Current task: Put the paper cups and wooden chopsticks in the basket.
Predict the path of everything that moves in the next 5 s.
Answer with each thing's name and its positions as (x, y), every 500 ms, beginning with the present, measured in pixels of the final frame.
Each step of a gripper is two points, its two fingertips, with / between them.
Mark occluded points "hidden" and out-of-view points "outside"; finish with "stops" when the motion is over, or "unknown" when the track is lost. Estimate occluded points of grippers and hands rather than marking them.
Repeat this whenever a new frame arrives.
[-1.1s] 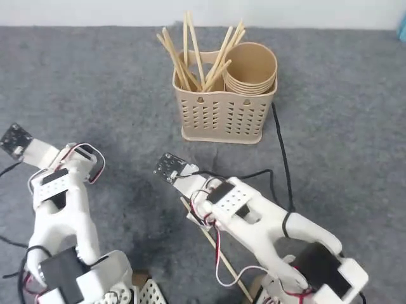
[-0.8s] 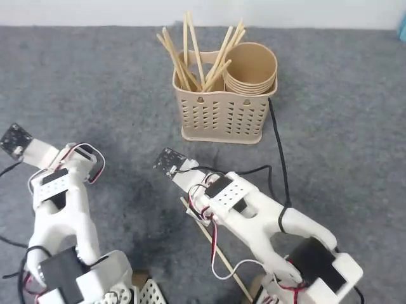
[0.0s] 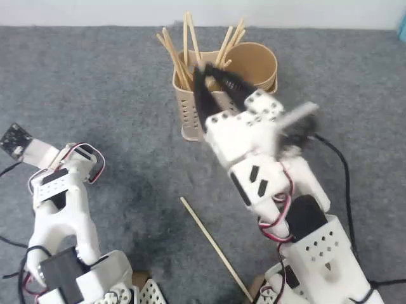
wooden chopstick: (221, 119) (203, 56) (211, 77) (212, 80) (213, 84) (214, 87) (214, 87) (214, 87) hidden hidden hidden
wooden chopstick: (217, 250) (217, 250) (217, 250) (217, 250) (217, 250) (217, 250) (217, 250) (199, 182) (204, 138) (210, 95) (213, 70)
right gripper: (197, 66)/(207, 67) (188, 8)/(197, 8) (201, 27)/(224, 20) (200, 90)/(220, 81) (198, 153)/(215, 143) (197, 215)/(211, 205) (192, 217)/(197, 213) (180, 141)/(188, 139) (190, 97)/(200, 96) (201, 54)/(212, 52) (220, 32)/(235, 31)

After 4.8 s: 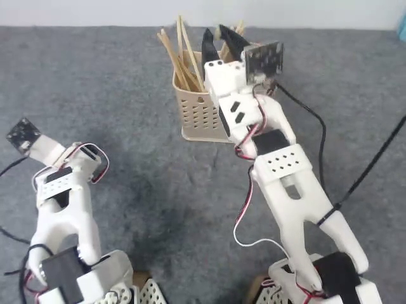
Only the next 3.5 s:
left gripper: (88, 176)/(95, 171) (97, 172)/(104, 167) (105, 165)/(112, 161) (111, 173)/(117, 170) (117, 191)/(123, 190) (122, 210)/(128, 210) (123, 213)/(129, 213) (123, 213)/(129, 213)
right gripper: (207, 29)/(219, 26) (238, 38)/(258, 38) (276, 88)/(288, 87) (294, 140)/(299, 138) (294, 176)/(299, 175) (294, 211)/(300, 211) (294, 219)/(300, 219) (294, 219)/(300, 219)

